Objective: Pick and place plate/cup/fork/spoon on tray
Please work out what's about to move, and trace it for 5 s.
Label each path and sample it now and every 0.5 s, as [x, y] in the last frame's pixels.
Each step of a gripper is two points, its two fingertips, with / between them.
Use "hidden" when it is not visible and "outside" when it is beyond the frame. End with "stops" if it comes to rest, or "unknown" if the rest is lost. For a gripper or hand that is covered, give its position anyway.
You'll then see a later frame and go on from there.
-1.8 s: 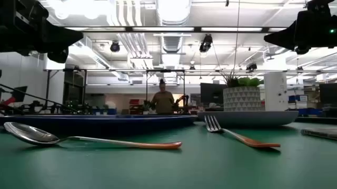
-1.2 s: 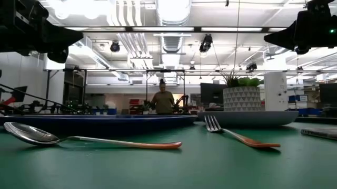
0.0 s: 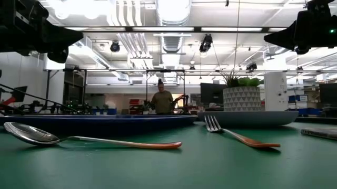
robot's left gripper: [83, 40]/[83, 40] [83, 40]/[83, 40] [83, 40]/[83, 40] [83, 40]/[83, 40] [77, 6]/[77, 6] outside outside outside [97, 4]/[97, 4] [99, 6]/[99, 6] [99, 7]/[99, 7]
robot's right gripper: [261, 44]/[262, 45] [261, 44]/[262, 45] [261, 44]/[262, 45] [261, 43]/[262, 45] [262, 31]/[261, 35] [260, 11]/[259, 16] [231, 26]/[231, 29] [229, 59]/[229, 61] [229, 79]/[229, 79] [230, 104]/[229, 103] [235, 131]/[234, 128]

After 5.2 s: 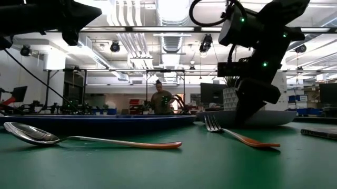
light grey plate: [247, 119] [246, 102] [216, 79] [166, 77] [131, 90] [112, 104] [101, 113] stops
robot's left gripper: [100, 10]/[100, 10] [100, 11]/[100, 11] [100, 11]/[100, 11] [98, 9]/[98, 9] [97, 6]/[97, 6] [97, 6]/[97, 6] [96, 4]/[96, 4] [97, 5]/[97, 5] [106, 8]/[106, 8] [136, 28]/[136, 28] [121, 76]/[121, 76]
robot's right gripper: [235, 126]/[235, 125] [235, 96]/[235, 96] [213, 60]/[213, 60] [167, 68]/[167, 68] [122, 89]/[122, 89] [102, 105]/[102, 104] [102, 118]/[103, 116] [118, 87]/[119, 87] [132, 57]/[132, 60] [156, 43]/[157, 46] [176, 30]/[176, 33]

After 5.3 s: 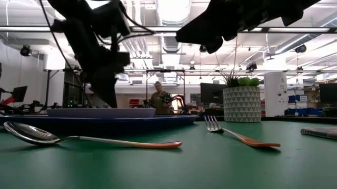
robot's left gripper: [114, 106]/[114, 106] [110, 117]/[110, 117] [114, 107]/[114, 107] [126, 78]/[126, 78] [135, 50]/[135, 50] [126, 33]/[126, 33] [126, 29]/[126, 29] stops
robot's right gripper: [177, 33]/[176, 36] [177, 35]/[176, 37] [177, 35]/[176, 38] [185, 47]/[184, 51] [195, 39]/[195, 44] [202, 49]/[205, 54] [224, 93]/[228, 94] [219, 104]/[229, 106] [221, 132]/[236, 131] [222, 134]/[232, 133] [221, 137]/[225, 136]

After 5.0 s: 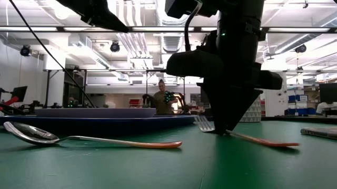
fork with orange handle: [243, 136] [244, 120] [245, 104] [250, 94] [237, 78] [212, 65] [193, 66] [177, 71] [164, 81] [158, 94] [160, 111]
robot's left gripper: [126, 29]/[126, 29] [126, 29]/[126, 29] [126, 28]/[126, 28] [128, 23]/[128, 23] [121, 26]/[121, 26] [112, 17]/[112, 17] [105, 16]/[105, 16] stops
robot's right gripper: [221, 137]/[225, 136] [223, 133]/[224, 133] [224, 104]/[224, 104] [234, 102]/[234, 102] [227, 81]/[227, 81] [198, 66]/[198, 67] [183, 59]/[183, 59] [165, 68]/[165, 68] [161, 81]/[161, 81] [150, 89]/[150, 89] [153, 110]/[153, 110]

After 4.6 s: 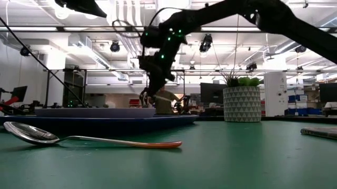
fork with orange handle: [157, 97] [161, 114] hidden hidden hidden hidden hidden hidden hidden hidden hidden
robot's right gripper: [150, 95]/[150, 95] [153, 112]/[153, 112] [152, 115]/[152, 115] [149, 116]/[149, 116] [148, 116]/[148, 116] [147, 119]/[147, 119] [146, 116]/[148, 115] [141, 110]/[142, 110] [142, 116]/[142, 116] [145, 117]/[145, 117] [150, 109]/[150, 109]

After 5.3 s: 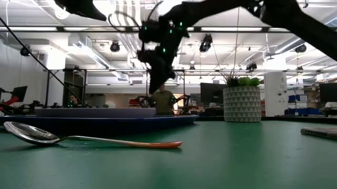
robot's left gripper: [105, 18]/[105, 18] [106, 19]/[106, 19] [116, 18]/[116, 18] [126, 16]/[126, 16] [121, 12]/[121, 12] [61, 55]/[61, 55] [17, 59]/[17, 59] [43, 50]/[43, 50] [53, 54]/[53, 54] [69, 33]/[69, 33] [91, 18]/[91, 18]
robot's right gripper: [151, 93]/[151, 93] [147, 67]/[147, 67] [150, 39]/[150, 39] [176, 38]/[176, 38] [184, 45]/[184, 45] [183, 45]/[183, 45] [177, 35]/[177, 35] [134, 44]/[134, 44] [79, 82]/[81, 82] [58, 93]/[74, 95] [77, 114]/[89, 113]

